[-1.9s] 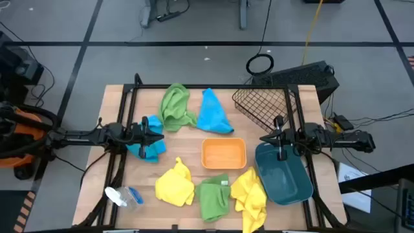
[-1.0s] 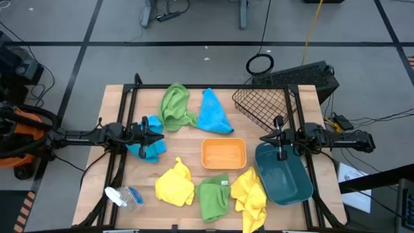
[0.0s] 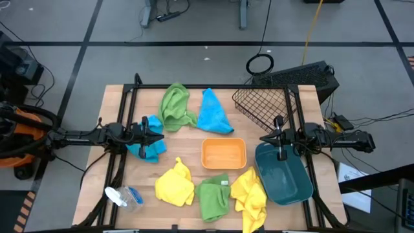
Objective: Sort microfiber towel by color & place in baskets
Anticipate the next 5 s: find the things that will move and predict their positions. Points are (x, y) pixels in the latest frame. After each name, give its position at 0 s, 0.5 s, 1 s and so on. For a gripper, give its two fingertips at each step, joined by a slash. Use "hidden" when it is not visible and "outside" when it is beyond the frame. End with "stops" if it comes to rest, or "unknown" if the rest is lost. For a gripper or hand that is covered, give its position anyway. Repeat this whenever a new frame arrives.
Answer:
robot's left gripper: (164, 137)/(164, 138) (164, 137)/(164, 138) (164, 137)/(164, 138) (164, 137)/(164, 138) (164, 137)/(164, 138) (164, 135)/(164, 136) (164, 132)/(164, 133) (163, 128)/(163, 129) (151, 115)/(151, 116) (174, 131)/(174, 132) (185, 138)/(185, 139)
robot's right gripper: (260, 139)/(260, 139) (260, 139)/(260, 139) (260, 138)/(260, 138) (262, 136)/(262, 136) (265, 133)/(265, 133) (275, 122)/(275, 122) (263, 123)/(263, 123) (253, 129)/(253, 129) (245, 133)/(245, 133) (238, 139)/(238, 139) (226, 130)/(226, 130)

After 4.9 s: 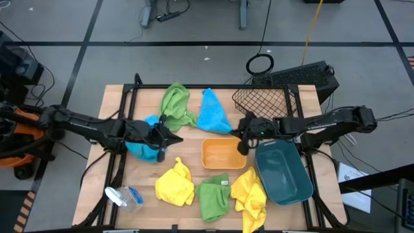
blue microfiber towel: (213, 115) (213, 115) (213, 115) (213, 115) (213, 115) (215, 120) (217, 126) (219, 133) (220, 136) (222, 137) (220, 145)
robot's left gripper: (184, 139)/(184, 140) (185, 132)/(185, 133) (183, 133)/(183, 134) (182, 134)/(182, 135) (184, 133)/(184, 134) (184, 133)/(184, 134) (184, 133)/(184, 134) (196, 133)/(197, 134) (207, 140)/(207, 142) (212, 127)/(216, 145) (214, 135)/(217, 153)
robot's right gripper: (229, 133)/(229, 133) (213, 116)/(213, 116) (206, 118)/(206, 118) (208, 121)/(211, 114) (210, 124)/(213, 115) (213, 121)/(213, 121) (214, 115)/(214, 115) (224, 129)/(224, 129) (226, 140)/(226, 140) (225, 129)/(225, 128) (219, 137)/(219, 137)

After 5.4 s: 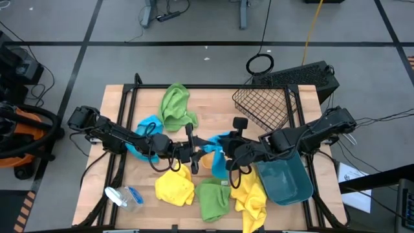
blue microfiber towel: (219, 152) (219, 142) (220, 135) (219, 135) (217, 137) (220, 139) (234, 133) (252, 113) (257, 89) (253, 87) (252, 91)
robot's left gripper: (216, 145)/(216, 149) (213, 132)/(214, 134) (213, 130)/(214, 132) (214, 136)/(215, 138) (217, 147)/(217, 149) (215, 140)/(216, 143) (211, 133)/(215, 148) (208, 123)/(214, 137) (210, 127)/(215, 141) (213, 133)/(216, 148) (214, 136)/(215, 151)
robot's right gripper: (219, 139)/(219, 136) (230, 143)/(234, 133) (218, 158)/(223, 145) (218, 140)/(225, 127) (214, 140)/(217, 131) (220, 142)/(221, 141) (241, 133)/(241, 132) (256, 111)/(256, 111) (267, 90)/(268, 89) (257, 89)/(257, 89) (256, 93)/(257, 92)

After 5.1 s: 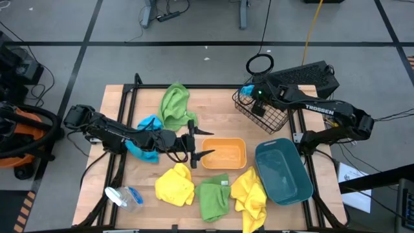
blue microfiber towel: (252, 91) (255, 95) (257, 97) (259, 99) stops
blue microfiber towel: (147, 140) (147, 140) (147, 140) (147, 140) (147, 140) (147, 140) (148, 140) (156, 143) (175, 145) (192, 145) (197, 147)
robot's left gripper: (214, 135)/(215, 150) (214, 135)/(215, 150) (212, 136)/(213, 151) (188, 125)/(193, 138) (170, 128)/(176, 139) (147, 132)/(155, 143) (147, 138)/(155, 149) (162, 144)/(162, 145) (179, 147)/(180, 148) (192, 145)/(192, 146) (196, 147)/(196, 149)
robot's right gripper: (258, 94)/(259, 92) (262, 98)/(265, 94) (262, 101)/(269, 92) (249, 118)/(255, 109) (233, 168)/(234, 155) (228, 190)/(226, 177) (225, 187)/(224, 174) (223, 187)/(222, 174) (219, 180)/(220, 167) (214, 174)/(215, 160) (206, 154)/(209, 137)

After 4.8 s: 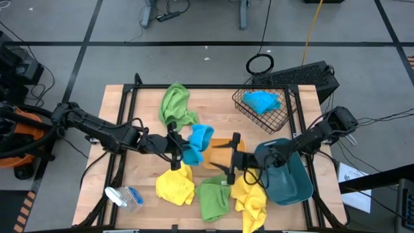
blue microfiber towel: (197, 144) (199, 150) (200, 154) (201, 157) (202, 155) (203, 155) (206, 153) (212, 153) (214, 158) (214, 154) (213, 155)
robot's left gripper: (194, 145)/(194, 146) (199, 149)/(199, 151) (199, 157)/(199, 159) (202, 152)/(202, 154) (208, 150)/(208, 152) (207, 148)/(208, 157) (196, 141)/(198, 158) (194, 136)/(198, 152) (203, 143)/(206, 159) (206, 141)/(210, 157) (210, 141)/(213, 157)
robot's right gripper: (209, 161)/(211, 147) (206, 156)/(207, 140) (208, 164)/(206, 148) (207, 165)/(206, 149) (207, 164)/(206, 148) (206, 155)/(206, 153) (210, 151)/(210, 150) (220, 150)/(220, 149) (217, 154)/(217, 154) (216, 145)/(216, 144) (213, 149)/(213, 149)

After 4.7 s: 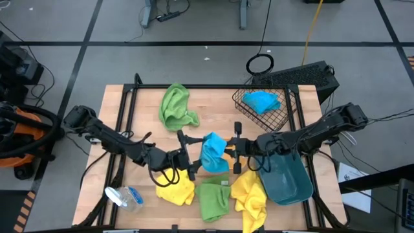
blue microfiber towel: (214, 153) (213, 156) (212, 155) (213, 153) (213, 150) (219, 135) (240, 108) (253, 98) (256, 101) stops
robot's left gripper: (208, 140)/(212, 157) (211, 146)/(212, 153) (212, 148)/(212, 151) (212, 149)/(213, 152) (212, 147)/(213, 155) (203, 136)/(209, 151) (198, 134)/(203, 149) (198, 132)/(203, 146) (199, 134)/(204, 148) (199, 133)/(204, 147) (194, 126)/(200, 140)
robot's right gripper: (214, 148)/(214, 147) (213, 150)/(213, 150) (214, 160)/(214, 150) (214, 163)/(214, 146) (214, 154)/(214, 152) (217, 138)/(218, 135) (235, 105)/(236, 104) (256, 99)/(258, 97) (262, 108)/(265, 105) (261, 107)/(271, 100) (246, 118)/(254, 109)

